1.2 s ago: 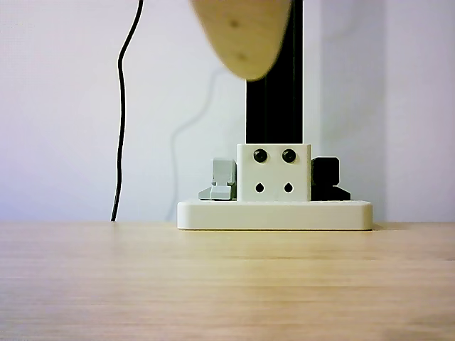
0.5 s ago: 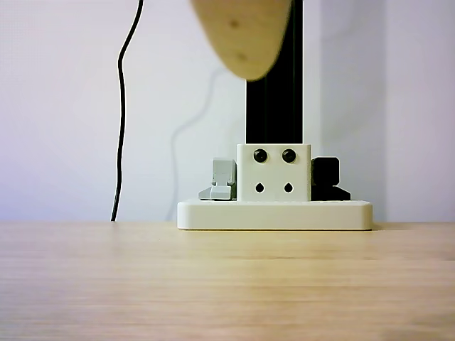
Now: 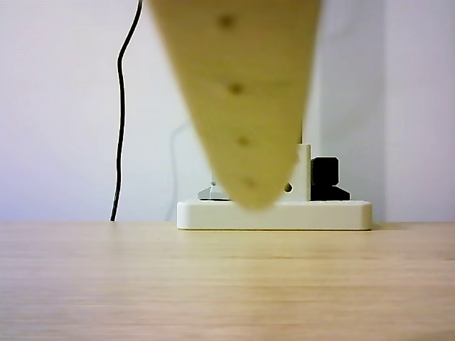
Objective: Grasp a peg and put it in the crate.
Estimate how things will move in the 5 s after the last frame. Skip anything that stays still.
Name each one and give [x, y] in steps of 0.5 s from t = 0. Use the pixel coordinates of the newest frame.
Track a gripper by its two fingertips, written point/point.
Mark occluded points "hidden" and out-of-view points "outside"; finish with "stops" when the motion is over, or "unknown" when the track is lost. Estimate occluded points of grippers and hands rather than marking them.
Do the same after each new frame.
blue clothes peg: hidden hidden [187, 258] [207, 258] [233, 257] [235, 257] [240, 257] [261, 237] [262, 149] [264, 60] [263, 142]
white robot gripper: [255, 199]/[255, 210] [269, 131]/[292, 142] [267, 122]/[298, 130] [224, 173]/[291, 167] [170, 232]/[284, 213] [183, 258]/[280, 239] [198, 270]/[278, 253] [243, 250]/[282, 247] [242, 163]/[283, 161] [240, 75]/[284, 75] [242, 148]/[283, 148]

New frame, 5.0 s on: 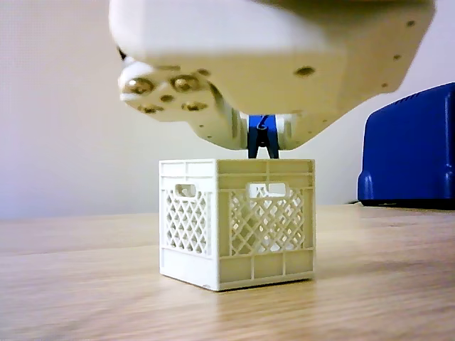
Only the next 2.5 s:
blue clothes peg: [263, 142] [250, 193] [264, 159] hidden hidden hidden
white robot gripper: [242, 148]/[283, 148] [188, 151]/[284, 148] [249, 120]/[284, 128] [250, 103]/[273, 109] [251, 87]/[261, 91] [252, 73]/[252, 76]

